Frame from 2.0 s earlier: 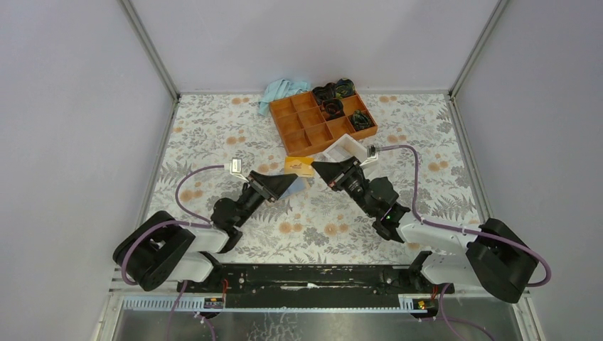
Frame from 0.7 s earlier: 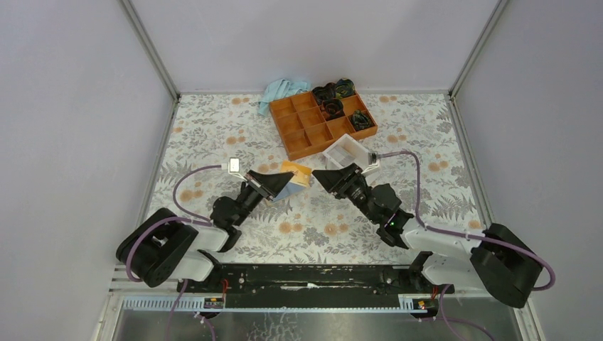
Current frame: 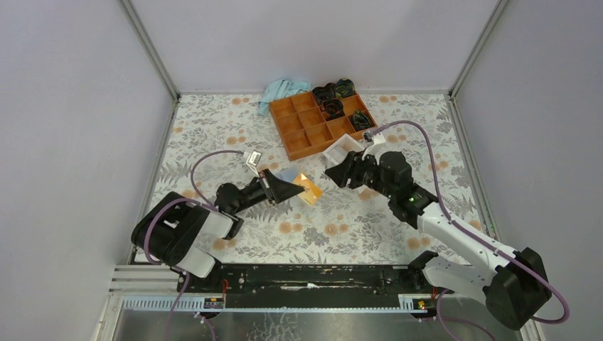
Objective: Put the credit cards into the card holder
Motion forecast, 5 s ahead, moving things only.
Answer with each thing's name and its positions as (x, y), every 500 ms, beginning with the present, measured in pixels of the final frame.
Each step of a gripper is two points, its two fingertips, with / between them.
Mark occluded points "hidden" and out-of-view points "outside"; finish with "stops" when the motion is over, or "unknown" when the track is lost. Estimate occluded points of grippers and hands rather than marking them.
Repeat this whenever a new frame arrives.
orange credit card: (307, 189) (310, 191) (313, 193) (316, 194) (319, 194) (314, 189) (300, 172) (292, 174) (289, 177) stops
robot's left gripper: (303, 184)/(303, 184) (307, 190)/(307, 190) (309, 188)/(309, 188) (314, 190)/(314, 190) (314, 190)/(314, 190) (288, 184)/(290, 182) (271, 183)/(277, 179) (267, 191)/(274, 184) stops
robot's right gripper: (326, 171)/(335, 168) (321, 185)/(326, 181) (321, 196)/(324, 193) (320, 195)/(321, 194) (323, 192)/(323, 192) (320, 187)/(320, 187) (302, 171)/(302, 171) (294, 175)/(294, 175) (292, 177)/(292, 177) stops

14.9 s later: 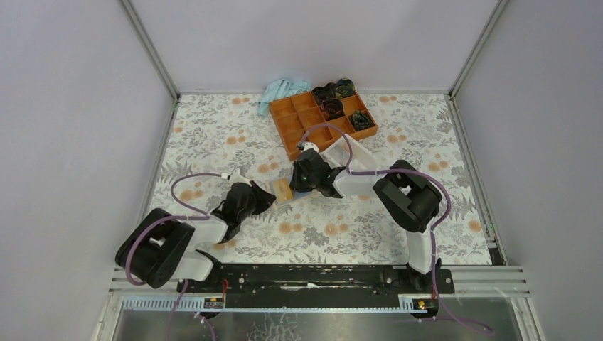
robot's left gripper: (274, 196)/(275, 196) (262, 194)/(270, 188) (261, 200)/(272, 193) (266, 197)/(277, 190) (268, 195)/(279, 188) (269, 195)/(280, 189) (269, 196)/(280, 189) (270, 197)/(280, 191) (267, 197)/(278, 190) (270, 196)/(284, 189) (271, 197)/(286, 190)
robot's right gripper: (290, 186)/(292, 186) (292, 181)/(301, 180) (303, 190)/(316, 188) (306, 191)/(318, 191) (304, 191)/(314, 193) (309, 195)/(318, 197) (313, 193)/(323, 195) (306, 188)/(317, 190) stops

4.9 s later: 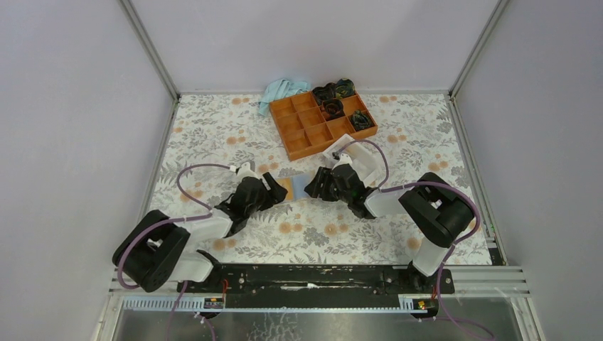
robot's left gripper: (271, 196)/(286, 190) (274, 196)/(289, 189) (278, 190)/(292, 184) (288, 186)/(303, 182) (300, 186)/(315, 182) (304, 186)/(319, 182) (304, 187)/(317, 181) (303, 189)/(314, 181) (300, 192)/(310, 182) stops
robot's right gripper: (305, 189)/(317, 190) (306, 189)/(317, 190) (308, 190)/(316, 191) (308, 191)/(316, 191) (309, 191)/(317, 192) (317, 191)/(329, 191) (319, 191)/(330, 190) (316, 187)/(327, 184) (314, 186)/(324, 183) (314, 186)/(324, 182) (313, 183)/(315, 182)

